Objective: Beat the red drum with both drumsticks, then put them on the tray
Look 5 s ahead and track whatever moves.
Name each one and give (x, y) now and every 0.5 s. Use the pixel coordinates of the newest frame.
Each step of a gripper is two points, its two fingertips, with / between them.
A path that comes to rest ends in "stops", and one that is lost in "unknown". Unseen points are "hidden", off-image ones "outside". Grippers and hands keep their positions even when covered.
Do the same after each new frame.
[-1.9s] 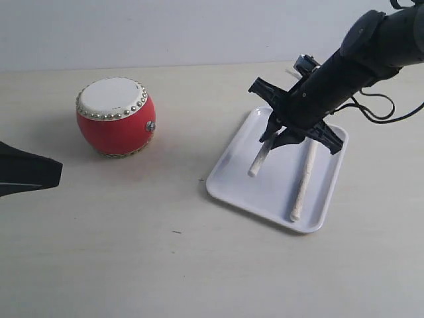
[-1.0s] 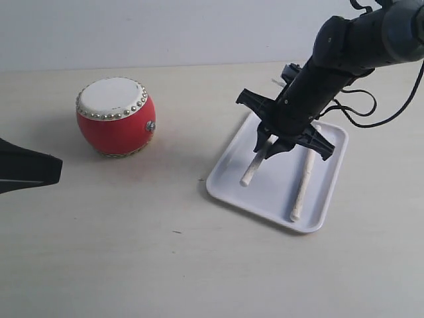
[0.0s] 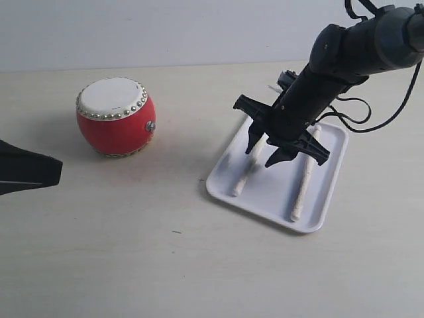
pale wooden drumstick: (254, 156) (243, 152) stops
robot's left gripper: (65, 176)/(65, 176) (25, 172)/(25, 172) (13, 147)/(13, 147) (13, 147)/(13, 147) (12, 146)/(13, 146) outside outside outside outside outside outside
robot's right gripper: (247, 152)/(268, 166) (260, 76)/(286, 86) (334, 35)/(338, 37) outside outside stops

